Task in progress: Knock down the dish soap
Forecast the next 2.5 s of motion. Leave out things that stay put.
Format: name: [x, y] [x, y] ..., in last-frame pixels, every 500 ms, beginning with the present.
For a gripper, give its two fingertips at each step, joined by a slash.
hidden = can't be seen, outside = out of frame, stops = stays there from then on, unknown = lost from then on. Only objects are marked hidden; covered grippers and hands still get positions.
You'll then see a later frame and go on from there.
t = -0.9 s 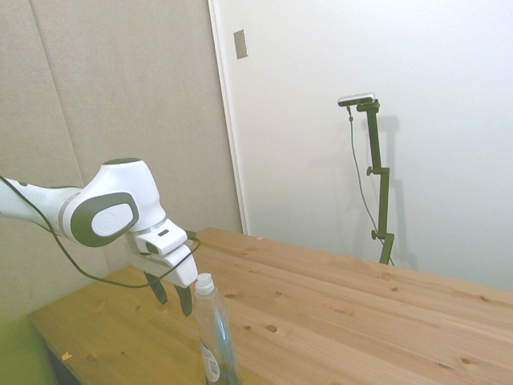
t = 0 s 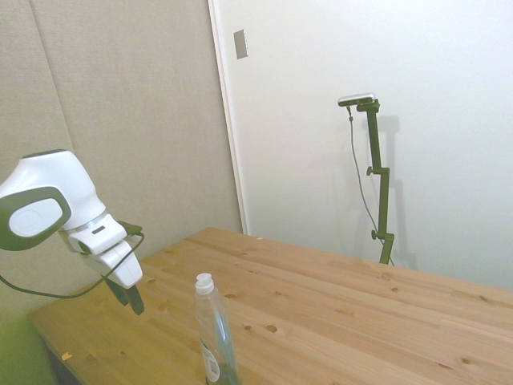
clear dish soap bottle: [218, 340] [218, 340] [218, 340] [245, 341] [271, 341] [287, 342]
robot gripper: [139, 314]/[126, 305] [151, 320]/[143, 314] [163, 326]/[160, 322] [207, 317]/[203, 313] [250, 307]/[247, 303] [277, 301]/[273, 298]

